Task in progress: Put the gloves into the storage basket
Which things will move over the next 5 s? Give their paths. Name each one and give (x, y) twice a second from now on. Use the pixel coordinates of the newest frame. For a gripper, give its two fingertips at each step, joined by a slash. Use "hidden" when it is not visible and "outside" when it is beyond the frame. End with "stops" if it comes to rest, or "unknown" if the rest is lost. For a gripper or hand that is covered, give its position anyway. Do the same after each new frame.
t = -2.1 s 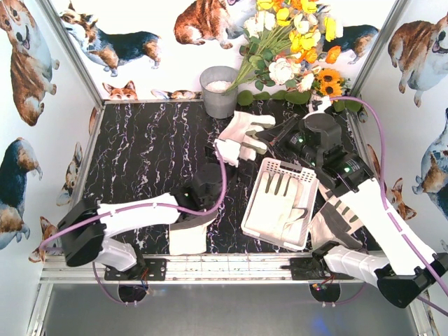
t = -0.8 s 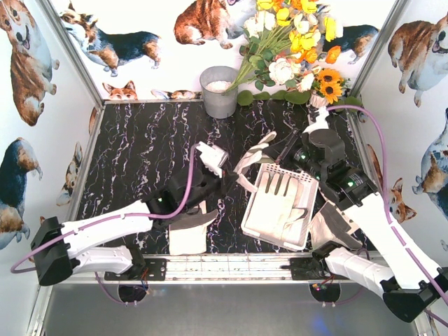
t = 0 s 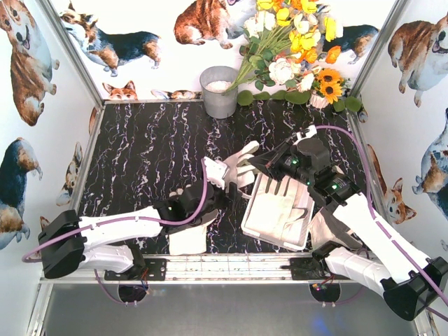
white and grey work glove: (237, 170) (235, 170) (232, 169) (229, 171) (236, 179) (239, 179) (241, 175) (242, 172) (235, 174) (206, 186) (159, 210)
left gripper: (232, 181)/(235, 186) (228, 179)/(231, 183) (224, 176)/(227, 181) (223, 176)/(225, 180) (231, 185)/(232, 188) (233, 184)/(233, 187) (234, 185)/(234, 188) (232, 187)/(232, 190) (221, 184)/(221, 187) (198, 182)/(199, 185) (155, 196)/(158, 199)
right gripper: (248, 160)/(250, 162) (248, 157)/(251, 161) (248, 154)/(251, 159) (245, 161)/(250, 166) (242, 177)/(244, 180) (245, 184)/(245, 187) (245, 180)/(246, 182) (245, 176)/(246, 179) (245, 177)/(246, 180) (243, 184)/(246, 189) (228, 197)/(232, 207)

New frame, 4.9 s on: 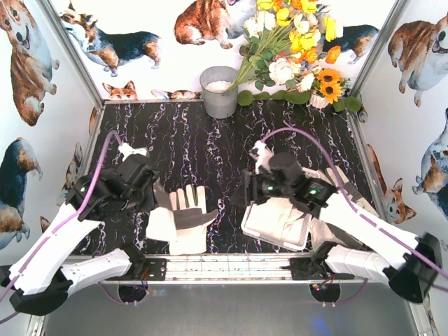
white and grey work glove: (159, 208) (159, 217) (164, 218) (168, 216) (174, 217) (190, 217) (194, 216) stops
white and grey work glove: (190, 220) (190, 220) (191, 220) (194, 219) (197, 219) (197, 218) stops
left gripper: (155, 194)/(157, 197) (160, 207)/(163, 209) (166, 210)/(169, 211) (172, 209)/(176, 211) (177, 212)/(181, 214) (195, 217)/(198, 218) (201, 217)/(204, 217) (203, 214)/(209, 213) (196, 195)/(203, 208) (183, 198)/(192, 218) (178, 205)/(189, 225)
right gripper: (233, 193)/(236, 204) (209, 211)/(215, 221) (206, 214)/(212, 222) (209, 210)/(215, 215) (211, 209)/(217, 215) (213, 208)/(218, 214) (215, 207)/(220, 213) (215, 201)/(221, 209) (215, 201)/(221, 209) (214, 213)/(216, 224) (214, 211)/(216, 223)

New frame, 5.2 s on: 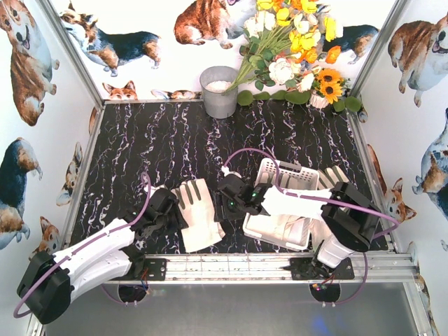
white and grey work glove: (196, 215) (195, 215) (195, 216) (193, 213) (194, 211) (195, 210) (193, 208) stops
white and grey work glove: (199, 216) (198, 216) (198, 216) (197, 214) (197, 212) (198, 210) (196, 209) stops
left gripper: (177, 208)/(188, 228) (176, 211)/(186, 228) (175, 215)/(184, 228) (175, 214)/(184, 226) (175, 213)/(185, 225) (176, 213)/(186, 226) (176, 213)/(186, 227) (177, 217)/(186, 230) (179, 218)/(190, 230) (179, 218)/(190, 230) (177, 212)/(189, 226)
right gripper: (214, 210)/(216, 221) (214, 208)/(217, 219) (214, 206)/(218, 216) (212, 202)/(217, 213) (211, 198)/(216, 208) (210, 194)/(215, 203) (208, 192)/(213, 202) (206, 190)/(211, 200) (205, 188)/(211, 199) stops

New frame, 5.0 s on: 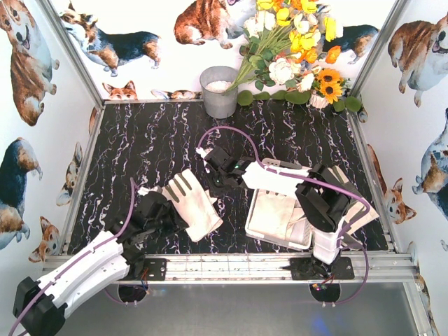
white and grey work glove: (191, 206) (190, 204) (187, 202) (184, 200) (181, 200) (181, 201) (179, 203) stops
white and grey work glove: (194, 207) (193, 205) (190, 203) (186, 201) (183, 201) (183, 202) (181, 203) stops
left gripper: (177, 211)/(189, 226) (187, 204)/(199, 220) (189, 208)/(200, 223) (188, 207)/(198, 223) (187, 207)/(197, 223) (184, 201)/(193, 219) (178, 192)/(186, 213) (173, 188)/(181, 211) (170, 191)/(178, 214) stops
right gripper: (204, 186)/(211, 197) (202, 184)/(210, 195) (200, 183)/(207, 193) (195, 180)/(202, 190) (192, 179)/(199, 189) (192, 178)/(202, 191) (193, 176)/(203, 191) (193, 181)/(204, 191) (192, 194)/(204, 189) (189, 197)/(202, 190) (187, 199)/(198, 194)

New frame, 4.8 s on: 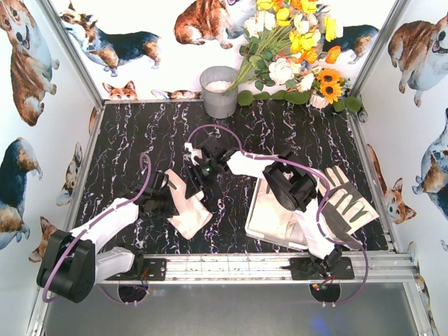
white and grey work glove: (179, 204) (181, 208) (201, 192) (240, 173) (213, 189) (202, 198) (204, 204) (204, 207) (203, 207) stops
white and grey work glove: (181, 205) (183, 209) (205, 196) (242, 177) (216, 193) (205, 202) (204, 207) (204, 209) (202, 209) stops
left gripper: (170, 191)/(178, 215) (174, 190)/(182, 213) (172, 174)/(181, 198) (172, 154)/(180, 179) (171, 162)/(182, 186) (171, 173)/(183, 193) (173, 185)/(184, 200) (174, 189)/(183, 202) (175, 188)/(183, 200) (176, 186)/(182, 198) (178, 186)/(184, 195)
right gripper: (186, 198)/(198, 192) (189, 202)/(197, 197) (209, 187)/(214, 187) (247, 171)/(249, 174) (220, 186)/(224, 188) (212, 190)/(217, 192) (217, 185)/(224, 187) (215, 184)/(224, 185) (211, 185)/(220, 185) (209, 188)/(218, 186) (208, 189)/(218, 186)

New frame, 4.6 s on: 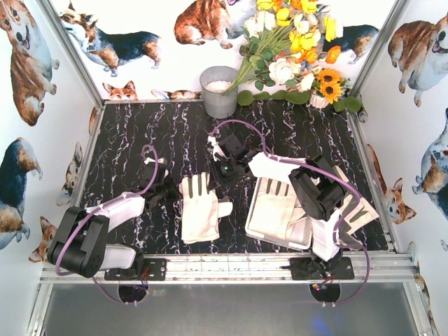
white and grey work glove: (200, 207) (200, 207) (200, 207) (199, 208) (199, 208) (199, 208) (197, 209) (193, 212) (201, 209) (233, 197) (254, 194)
white and grey work glove: (200, 209) (200, 209) (200, 209) (199, 210) (199, 210) (199, 210) (197, 210) (193, 213) (203, 212) (237, 203) (257, 198)
left gripper: (176, 186)/(182, 197) (179, 186)/(185, 194) (182, 185)/(188, 191) (182, 186)/(187, 191) (182, 188)/(186, 192) (182, 188)/(185, 192) (181, 188)/(185, 192) (179, 187)/(183, 194) (172, 175)/(180, 190) (163, 155)/(170, 179) (160, 155)/(167, 181)
right gripper: (209, 189)/(218, 186) (208, 189)/(218, 186) (208, 188)/(218, 186) (207, 190)/(216, 187) (210, 193)/(219, 191) (215, 199)/(224, 197) (206, 206)/(214, 204) (202, 212)/(208, 209) (211, 209)/(216, 207) (241, 193)/(245, 192) (260, 188)/(265, 187)

